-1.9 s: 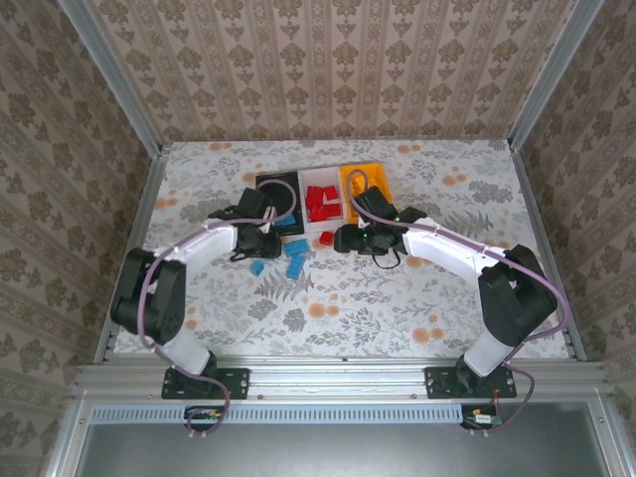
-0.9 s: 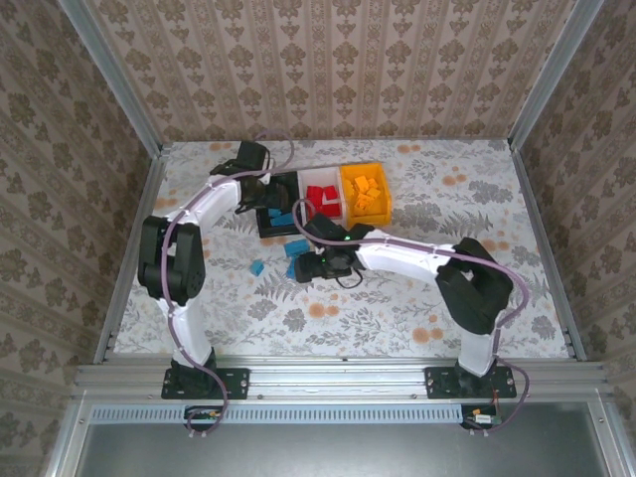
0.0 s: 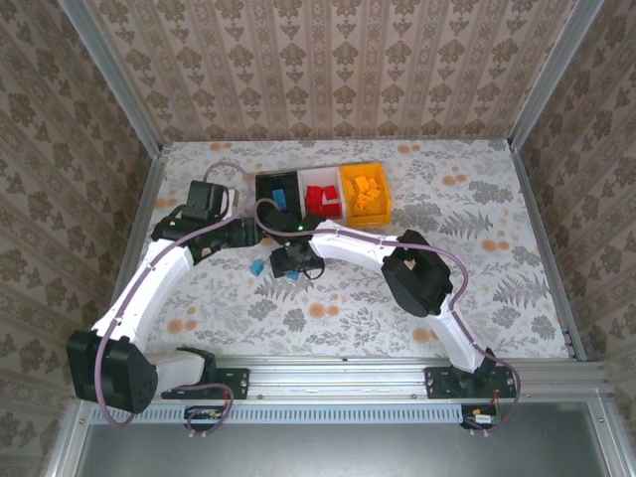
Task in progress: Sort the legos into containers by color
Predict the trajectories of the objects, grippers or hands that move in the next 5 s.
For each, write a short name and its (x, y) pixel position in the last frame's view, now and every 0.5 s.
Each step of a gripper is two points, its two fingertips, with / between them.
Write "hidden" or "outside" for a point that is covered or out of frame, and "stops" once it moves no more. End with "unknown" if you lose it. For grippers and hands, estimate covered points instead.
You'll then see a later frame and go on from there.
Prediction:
long blue lego brick: (295, 267) (301, 271) hidden (285, 208) (281, 202) (281, 211) (281, 211) (281, 211) (281, 211) (281, 211) hidden
robot's left gripper: (226, 233)/(255, 231) (218, 248)/(253, 246) (220, 252)/(255, 249) (223, 266)/(258, 263) (232, 275)/(266, 274) (239, 278)/(266, 277) (243, 281)/(265, 280) (245, 278)/(256, 279) (249, 260)/(254, 260) (231, 239)/(237, 239) (225, 245)/(245, 243)
robot's right gripper: (283, 270)/(309, 264) (297, 274)/(308, 271) (314, 274)/(324, 271) (287, 210)/(297, 208) (285, 193)/(294, 192) (282, 196)/(298, 196) (318, 232)/(335, 232) (312, 255)/(337, 252) (286, 251)/(312, 240) (285, 252)/(309, 242) (298, 257)/(315, 251)

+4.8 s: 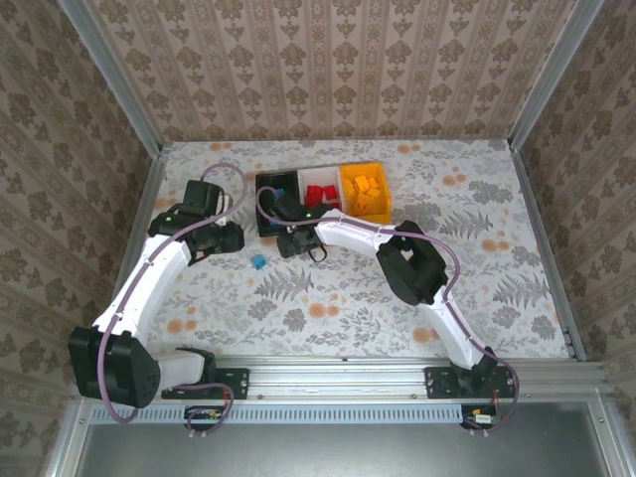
small blue lego brick: (258, 261) (258, 261) (258, 261) (258, 261) (256, 261) (258, 261) hidden hidden hidden (277, 208) (276, 209)
robot's left gripper: (227, 241)/(238, 240) (234, 253)/(256, 250) (239, 255)/(261, 252) (243, 258)/(264, 255) (248, 259)/(263, 258) (257, 259)/(266, 259) (256, 212)/(265, 211) (262, 202)/(271, 201) (257, 193)/(280, 192) (246, 196)/(278, 191) (191, 211)/(229, 207)
robot's right gripper: (289, 248)/(305, 242) (290, 229)/(308, 225) (273, 191)/(297, 189) (299, 214)/(324, 211) (320, 246)/(345, 244) (314, 233)/(340, 231) (319, 241)/(342, 238) (320, 234)/(340, 232) (326, 235)/(339, 234) (328, 237)/(342, 236) (286, 185)/(300, 184)

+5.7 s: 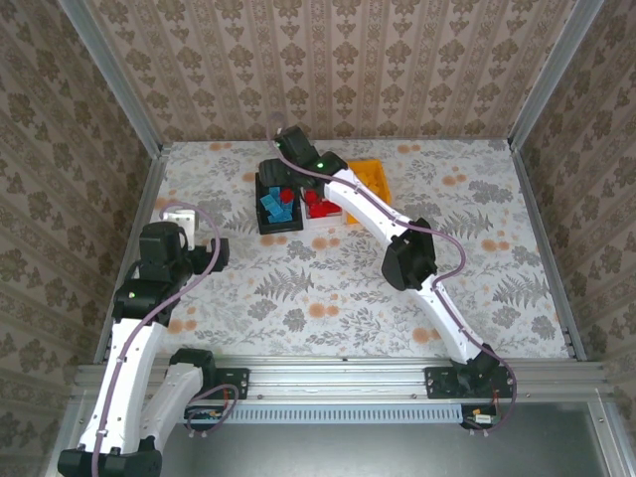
small red lego brick: (286, 196) (286, 194) (286, 192) (286, 192) (285, 192) (284, 193) (283, 191) (300, 187) (321, 182) stops
robot's left gripper: (178, 242)/(218, 242) (189, 230)/(228, 229) (245, 185)/(272, 186) (274, 179)/(289, 181) (275, 186)/(286, 188) (279, 189)/(282, 190) (279, 191)/(279, 191) (283, 162)/(285, 163) (304, 167)/(316, 167) (270, 167)/(292, 166) (192, 219)/(227, 215)
robot's right gripper: (268, 171)/(297, 167) (278, 185)/(294, 183) (334, 209)/(353, 212) (357, 223)/(377, 226) (362, 224)/(381, 228) (362, 223)/(381, 227) (363, 225)/(382, 230) (363, 226)/(384, 231) (379, 221)/(405, 228) (433, 197)/(463, 212) (430, 222)/(463, 225)

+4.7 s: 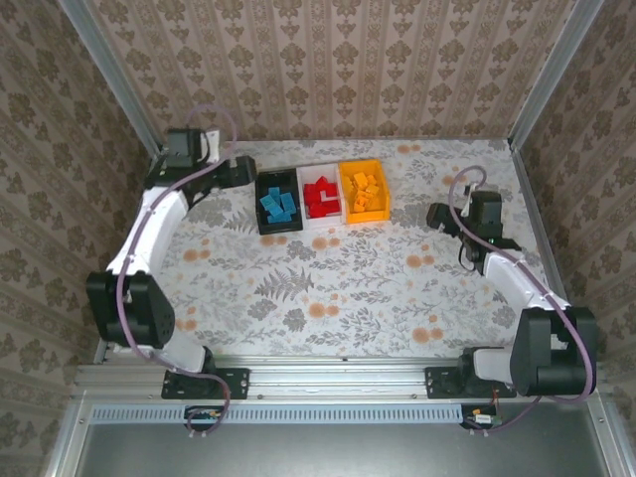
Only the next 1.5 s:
robot's left gripper: (221, 174)/(253, 169) (181, 242)/(217, 238) (185, 227)/(219, 224) (189, 230)/(224, 228)
robot's right gripper: (436, 209)/(469, 219) (423, 227)/(456, 227) (422, 220)/(455, 219) (422, 220)/(455, 219)

